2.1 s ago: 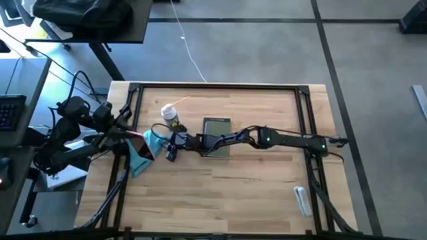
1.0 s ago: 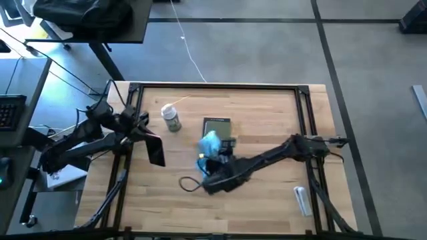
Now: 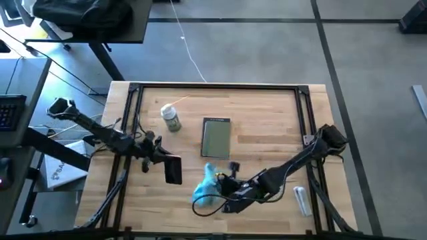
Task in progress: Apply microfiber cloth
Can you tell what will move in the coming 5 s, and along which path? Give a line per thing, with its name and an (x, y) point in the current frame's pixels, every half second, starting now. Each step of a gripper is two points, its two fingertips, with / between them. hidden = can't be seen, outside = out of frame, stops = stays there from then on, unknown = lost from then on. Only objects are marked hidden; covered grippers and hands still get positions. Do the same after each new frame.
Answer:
blue microfiber cloth: (207, 186) (192, 183) (195, 181) (198, 179) (199, 173) (199, 166) stops
pink smartphone: (173, 170) (179, 178) (183, 177) (188, 176) (190, 176) (191, 176) (190, 175) (191, 173) stops
left gripper: (173, 159)/(173, 155) (179, 167)/(179, 163) (183, 166)/(183, 162) (187, 165)/(187, 161) (190, 165)/(189, 161) (190, 164)/(189, 160) (190, 164)/(189, 160) (189, 165)/(188, 161) stops
right gripper: (213, 177)/(215, 175) (199, 176)/(201, 173) (196, 175)/(197, 172) (192, 173)/(193, 171) (192, 168)/(193, 165) (193, 164)/(195, 162) (191, 163)/(193, 161) (192, 161)/(194, 159) (194, 159)/(196, 157) (195, 160)/(197, 158) (196, 163)/(199, 161)

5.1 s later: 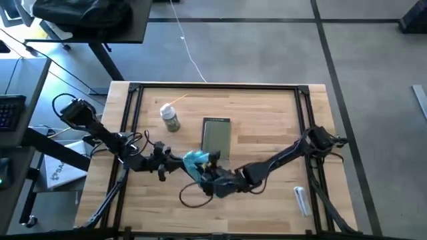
blue microfiber cloth: (197, 165) (198, 168) (199, 171) (199, 176) (198, 175) (195, 171) (193, 174) (191, 172) (193, 171) (195, 170) (194, 167)
pink smartphone: (191, 171) (192, 170) (193, 169) (192, 166) (190, 164) (189, 168) (185, 170) (183, 169) (180, 164) (177, 160) (177, 157)
left gripper: (186, 165)/(186, 161) (187, 163)/(186, 159) (188, 162)/(187, 158) (185, 159)/(184, 155) (182, 157)/(181, 153) (181, 162)/(181, 158) (179, 163)/(178, 159) (177, 161)/(177, 157) (174, 154)/(173, 150) (170, 147)/(169, 143) (170, 143)/(168, 139)
right gripper: (196, 164)/(199, 161) (194, 164)/(196, 161) (191, 164)/(194, 161) (192, 168)/(194, 166) (193, 170)/(195, 167) (189, 164)/(191, 162) (187, 166)/(190, 163) (187, 165)/(189, 162) (189, 166)/(192, 163) (191, 167)/(194, 164) (193, 164)/(195, 162)

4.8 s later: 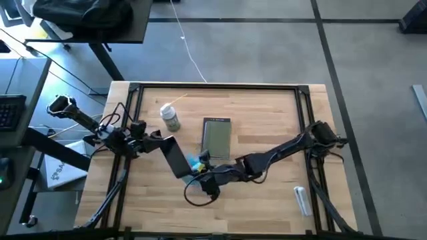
blue microfiber cloth: (195, 169) (192, 163) (189, 157) (191, 157) (190, 154) (195, 149) (199, 162) (197, 164) (198, 161) (203, 158) (201, 164)
pink smartphone: (175, 157) (179, 156) (182, 154) (183, 152) (183, 148) (180, 140) (182, 142) (183, 143) (183, 140) (182, 140) (183, 147)
left gripper: (167, 143)/(166, 139) (173, 142)/(171, 138) (178, 142)/(176, 138) (179, 140)/(178, 136) (179, 136)/(178, 132) (173, 131)/(172, 127) (173, 131)/(172, 127) (174, 132)/(173, 128) (173, 131)/(171, 127) (172, 131)/(170, 127) (174, 135)/(173, 131)
right gripper: (193, 167)/(195, 165) (192, 159)/(195, 157) (192, 152)/(194, 149) (193, 154)/(195, 151) (190, 155)/(193, 152) (190, 159)/(193, 157) (198, 164)/(200, 161) (194, 156)/(196, 153) (195, 152)/(197, 149) (200, 148)/(203, 146) (202, 147)/(205, 144)

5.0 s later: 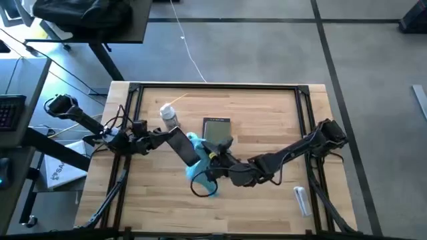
blue microfiber cloth: (201, 164) (202, 163) (202, 167) (204, 166) (205, 165) (207, 165) (207, 170) (207, 175) (201, 178) (194, 184) (207, 144)
pink smartphone: (183, 147) (185, 158) (186, 160) (187, 162) (187, 164) (188, 166) (189, 174) (189, 183) (189, 187) hidden (190, 186)
left gripper: (174, 135)/(173, 131) (179, 145)/(178, 141) (181, 147)/(179, 143) (183, 156)/(182, 154) (185, 165)/(185, 166) (187, 174)/(187, 177) (187, 184)/(188, 187) (187, 195)/(189, 197) (183, 192)/(185, 198) (179, 188)/(179, 196) (183, 198)/(182, 205)
right gripper: (202, 147)/(205, 144) (195, 161)/(197, 159) (197, 160)/(199, 157) (199, 160)/(201, 157) (202, 160)/(203, 157) (204, 160)/(206, 157) (202, 165)/(204, 162) (200, 169)/(202, 167) (198, 172)/(199, 170) (195, 177)/(196, 175) (203, 151)/(205, 149)

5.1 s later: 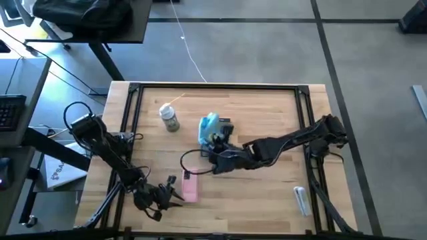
blue microfiber cloth: (210, 133) (196, 188) (193, 190) (187, 189) (187, 191) (187, 187) (186, 181) (186, 174) (188, 171) (191, 171) (194, 171)
pink smartphone: (190, 186) (189, 190) (189, 192) (189, 193) stops
right gripper: (206, 144)/(207, 141) (193, 183)/(193, 181) (189, 190)/(188, 187) (185, 190)/(184, 187) (185, 192)/(185, 189) (186, 189)/(186, 187) (187, 184)/(188, 181) (188, 178)/(189, 176) (190, 176)/(191, 174) (192, 177)/(194, 174) (194, 177)/(196, 174)

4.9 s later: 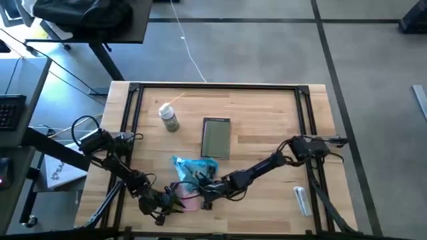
blue microfiber cloth: (194, 171) (195, 171) (193, 169) (190, 171) (188, 167) (189, 171) (193, 184) (191, 182) (186, 169) (191, 161) (194, 168)
right gripper: (193, 177)/(195, 175) (197, 175)/(199, 172) (191, 173)/(193, 170) (189, 171)/(191, 169) (186, 168)/(188, 165) (187, 172)/(189, 170) (192, 183)/(194, 180) (191, 181)/(192, 178) (185, 169)/(187, 167) (192, 158)/(194, 155) (192, 170)/(194, 167)

